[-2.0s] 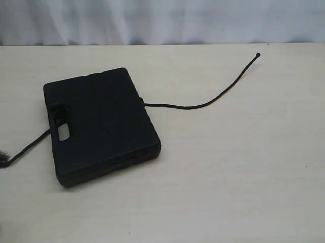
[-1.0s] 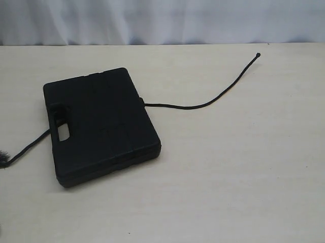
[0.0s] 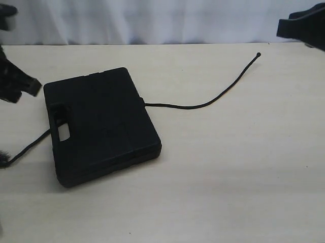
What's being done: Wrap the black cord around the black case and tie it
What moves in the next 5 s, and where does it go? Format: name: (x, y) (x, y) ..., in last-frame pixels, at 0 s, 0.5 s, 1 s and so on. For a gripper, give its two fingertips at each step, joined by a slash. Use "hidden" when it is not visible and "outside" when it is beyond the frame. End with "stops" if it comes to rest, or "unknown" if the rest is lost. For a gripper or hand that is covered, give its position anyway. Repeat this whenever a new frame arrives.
black plastic case: (102, 126) (102, 126) (105, 126) (109, 116) (116, 105) (123, 96) (126, 92) (127, 92) (126, 91) (128, 89) (128, 89)
black cord: (145, 105) (145, 105) (142, 108) (145, 116) (146, 118) (143, 115) (142, 113) stops
robot's left gripper: (13, 96)/(13, 96) (36, 129)/(58, 132) (56, 140)/(70, 141) (77, 99)/(86, 98) (83, 86)/(93, 83) (94, 75)/(103, 69) (97, 72)/(105, 65) (98, 72)/(106, 64) (85, 70)/(102, 68) (17, 137)/(16, 164) (12, 155)/(20, 170)
robot's right gripper: (293, 20)/(295, 20) (285, 30)/(287, 30) (285, 30)/(287, 30) (270, 35)/(273, 34) (174, 82)/(176, 80) (160, 119)/(162, 115) (111, 157)/(141, 120) (110, 136)/(138, 108) (117, 129)/(138, 107) (121, 117)/(144, 98) (122, 118)/(143, 98)

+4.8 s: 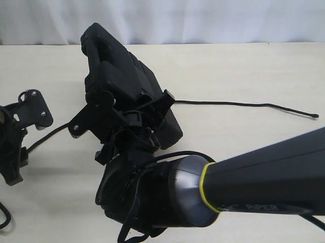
black plastic case: (128, 89) (128, 89) (129, 90) (129, 90) (129, 90) (129, 91) (130, 91) (134, 90) (138, 89) stops
black cord: (140, 113) (140, 113) (140, 113) (140, 113) (139, 113) (139, 113) (136, 112) (131, 109) (128, 107) stops
robot's left gripper: (16, 146)/(23, 166) (11, 150)/(19, 161) (17, 150)/(21, 157) (23, 155)/(29, 167) (35, 133)/(35, 133) (17, 148)/(31, 159) (19, 168)/(20, 168) (28, 139)/(29, 139) (31, 137)/(32, 137) (25, 123)/(43, 122) (35, 119)/(36, 134)
robot's right gripper: (122, 117)/(143, 98) (123, 118)/(144, 98) (123, 119)/(144, 99) (124, 119)/(144, 99) (124, 120)/(144, 99) (126, 121)/(145, 100) (126, 121)/(145, 100) (132, 118)/(151, 97) stops

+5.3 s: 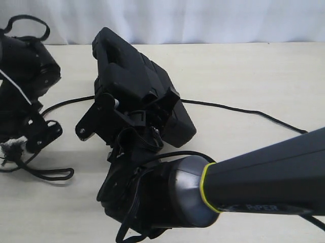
black cord: (127, 108) (127, 108) (127, 108) (127, 108) (133, 103) (143, 98) (145, 98) (147, 98) (146, 98) stops
robot's left gripper: (5, 138)/outside (5, 147)/outside (37, 148)/(18, 165) (27, 161)/(10, 172) (33, 132)/(32, 134) (47, 97)/(47, 99) (50, 105)/(50, 107) (63, 89)/(63, 91) (63, 83)/(64, 84) (90, 68)/(91, 69) (90, 67)/(91, 69)
robot's right gripper: (133, 117)/(152, 97) (132, 116)/(151, 95) (132, 116)/(151, 95) (132, 116)/(151, 95) (130, 112)/(152, 92) (130, 109)/(154, 90) (129, 111)/(152, 91) (130, 115)/(152, 93) (134, 112)/(155, 90) (127, 121)/(149, 99) (121, 127)/(154, 99)

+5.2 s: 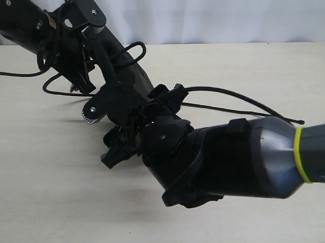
black plastic case: (136, 91) (136, 94) (137, 98) (137, 99) (137, 99) (137, 99) (133, 104) (131, 124) stops
black cord: (146, 96) (146, 96) (146, 96) (146, 96) (146, 96) (146, 96) (148, 97) (166, 98) stops
robot's left gripper: (91, 68)/(92, 69) (92, 73)/(93, 74) (92, 73)/(93, 74) (92, 74)/(92, 75) (91, 76)/(92, 77) (91, 76)/(92, 77) (76, 71)/(83, 88) (75, 73)/(85, 96) (104, 76)/(113, 89) (99, 82)/(104, 86) (102, 79)/(106, 84)
robot's right gripper: (117, 130)/(150, 101) (111, 115)/(149, 87) (117, 82)/(161, 55) (150, 54)/(174, 50) (133, 49)/(155, 48) (128, 55)/(139, 55) (132, 55)/(134, 55) (133, 44)/(136, 44) (137, 31)/(141, 34) (152, 29)/(177, 42) (165, 35)/(167, 35)

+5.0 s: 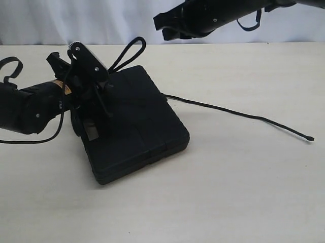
black cord: (166, 98) (166, 98) (166, 98) (166, 98) (166, 99) (166, 99) (165, 101) (166, 101) (166, 104) (166, 106) (148, 103)
robot's left gripper: (102, 79)/(106, 84) (105, 78)/(109, 84) (105, 78)/(109, 84) (105, 79)/(109, 84) (105, 79)/(110, 84) (105, 79)/(110, 85) (106, 80)/(111, 85) (107, 80)/(111, 85) (116, 90)/(118, 96) (118, 94)/(120, 101) (121, 96)/(123, 103)
robot's right gripper: (165, 35)/(167, 35) (142, 45)/(143, 44) (149, 35)/(153, 35) (142, 40)/(153, 40) (144, 48)/(148, 48) (140, 57)/(142, 57) (131, 70)/(134, 70) (162, 44)/(181, 42) (261, 109)/(275, 98) (264, 125)/(272, 116) (245, 117)/(246, 116)

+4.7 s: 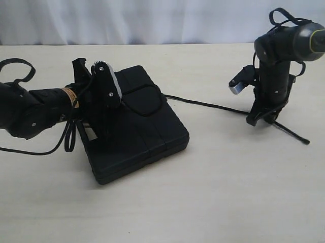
black cord: (166, 107) (137, 101) (133, 94) (130, 93) (126, 99) (125, 102) (125, 102) (125, 102) (125, 102) (138, 93) (152, 85)
robot's left gripper: (118, 94)/(120, 101) (125, 92)/(126, 99) (125, 79)/(126, 85) (121, 74)/(123, 81) (118, 70)/(121, 77) (118, 70)/(120, 77) (118, 71)/(121, 77) (118, 71)/(121, 77) (118, 72)/(120, 78) (113, 73)/(124, 93) (74, 104)/(94, 111)
robot's right gripper: (268, 123)/(270, 121) (185, 76)/(187, 76) (159, 57)/(160, 59) (148, 59)/(149, 61) (138, 77)/(139, 78) (133, 94)/(146, 102) (156, 71)/(171, 79) (125, 124)/(143, 133) (119, 133)/(129, 137) (160, 26)/(162, 28) outside

